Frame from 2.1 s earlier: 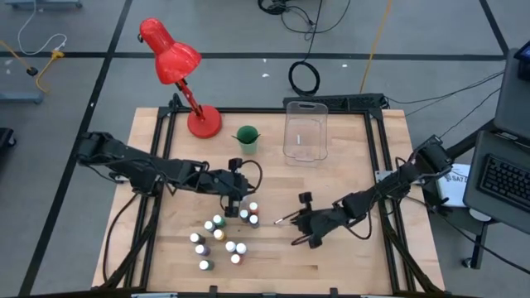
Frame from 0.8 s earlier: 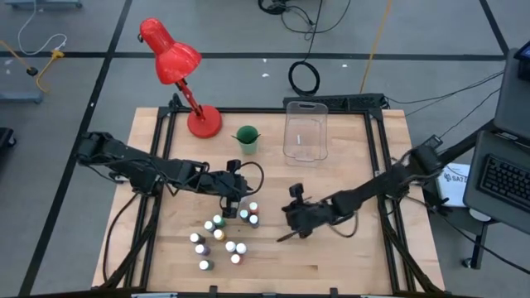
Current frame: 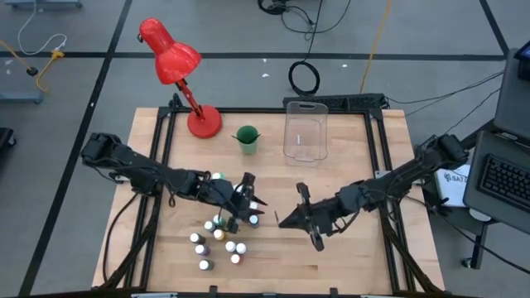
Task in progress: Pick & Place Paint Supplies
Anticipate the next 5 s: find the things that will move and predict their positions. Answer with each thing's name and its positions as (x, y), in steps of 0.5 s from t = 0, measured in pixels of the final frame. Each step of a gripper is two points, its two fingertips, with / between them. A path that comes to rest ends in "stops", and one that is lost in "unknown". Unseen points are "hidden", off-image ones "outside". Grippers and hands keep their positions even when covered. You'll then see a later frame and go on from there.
thin paintbrush: (277, 219) (276, 219) (276, 217) (269, 209) (262, 202) (258, 199) (267, 211) (281, 205) (286, 196) (283, 198) (281, 200)
robot's left gripper: (267, 204)/(264, 212) (275, 195)/(270, 216) (277, 198)/(276, 205) (270, 188)/(270, 188) (255, 172)/(255, 172) (250, 179)/(250, 179) (265, 188)/(265, 188) (282, 185)/(282, 185) (284, 175)/(284, 175) (274, 173)/(274, 172) (225, 148)/(231, 154)
robot's right gripper: (280, 226)/(280, 226) (282, 227)/(282, 227) (281, 225)/(281, 225) (282, 225)/(282, 225) (282, 218)/(282, 218) (290, 203)/(288, 198) (285, 207)/(280, 198) (286, 207)/(281, 199) (283, 205)/(281, 201) (280, 198)/(280, 197) (281, 203)/(281, 202)

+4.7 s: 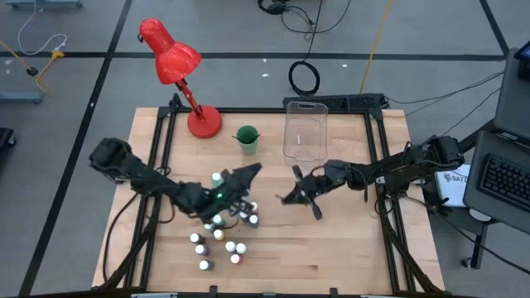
thin paintbrush: (282, 199) (281, 201) (280, 197) (278, 194) (275, 192) (274, 189) (271, 184) (261, 163) (246, 136) stops
robot's left gripper: (259, 164)/(260, 166) (210, 136)/(215, 142) (235, 174)/(235, 175) (266, 187)/(262, 199) (279, 188)/(273, 205) (278, 190)/(277, 194) (276, 183)/(276, 184) (256, 156)/(256, 156) (245, 128)/(245, 128) (242, 129)/(242, 129) (247, 130)/(247, 130)
robot's right gripper: (281, 202)/(281, 201) (281, 202)/(281, 201) (278, 189)/(278, 189) (276, 196)/(276, 195) (274, 187)/(274, 186) (274, 186)/(274, 185) (274, 186)/(273, 184) (274, 190)/(273, 183) (279, 204)/(278, 197) (289, 228)/(287, 222) (288, 225)/(286, 220)

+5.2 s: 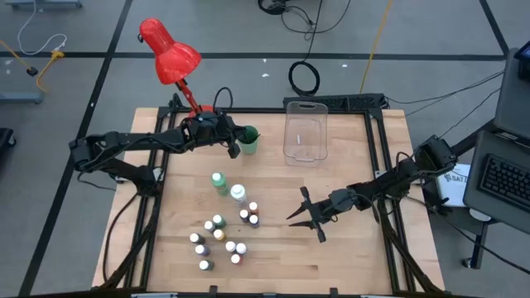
dark blue paint bottle: (254, 222) (254, 222) (254, 222) (254, 222) (254, 222) (254, 222) (254, 222) (254, 221) (255, 221) (255, 220) (271, 189)
robot's left gripper: (246, 129)/(246, 130) (243, 127)/(246, 133) (218, 143)/(219, 147) (209, 153)/(209, 153) (207, 146)/(207, 146) stops
robot's right gripper: (288, 225)/(286, 220) (289, 225)/(287, 220) (289, 225)/(287, 220) (288, 224)/(287, 218) (271, 206)/(270, 201) (258, 236)/(254, 222) (253, 227)/(250, 214) (253, 224)/(251, 213) (253, 221)/(251, 212) (252, 224)/(250, 218) (264, 211)/(262, 205)

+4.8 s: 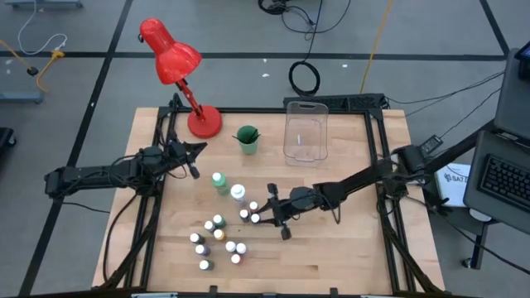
dark blue paint bottle: (256, 220) (293, 143) (305, 99) (290, 108) (296, 115) (299, 115) (296, 116) stops
robot's right gripper: (256, 222)/(254, 216) (300, 124)/(303, 117) (298, 94)/(301, 88) (289, 101)/(290, 96) (295, 108)/(298, 104) (296, 108)/(299, 105) (294, 109)/(297, 105) (291, 113)/(296, 108) (302, 107)/(305, 100) (290, 189)/(289, 178) (252, 217)/(249, 202)

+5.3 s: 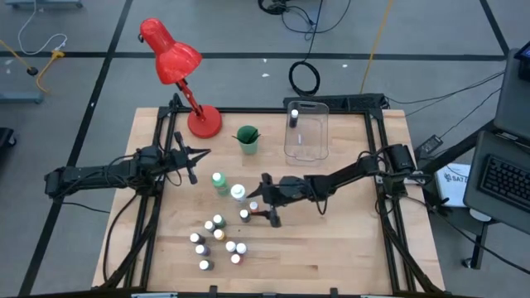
red-orange paint bottle: (253, 209) (253, 209) (253, 209) (262, 193) (294, 136) (307, 111) (303, 117) (304, 114) (306, 118) stops
robot's right gripper: (249, 214)/(247, 198) (253, 211)/(252, 197) (252, 209)/(252, 199) (255, 212)/(254, 207) (306, 117)/(309, 111) (305, 107)/(307, 102) (301, 112)/(303, 108) (304, 112)/(307, 109) (304, 112)/(309, 106) (301, 177)/(300, 167) (302, 217)/(302, 203)

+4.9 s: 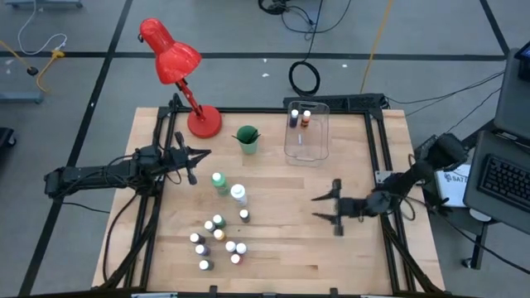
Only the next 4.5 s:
black paint bottle: (245, 216) (245, 216) (245, 216) (245, 217) (245, 219) (246, 215) (246, 215) (249, 215) (256, 222) (268, 227)
robot's right gripper: (312, 214)/(312, 202) (253, 210)/(254, 195) (244, 219)/(244, 204) (248, 220)/(245, 206) (249, 221)/(244, 207) (246, 216)/(242, 202) (244, 217)/(241, 203) (243, 216)/(240, 203) (246, 208)/(246, 207) (261, 211)/(261, 210)

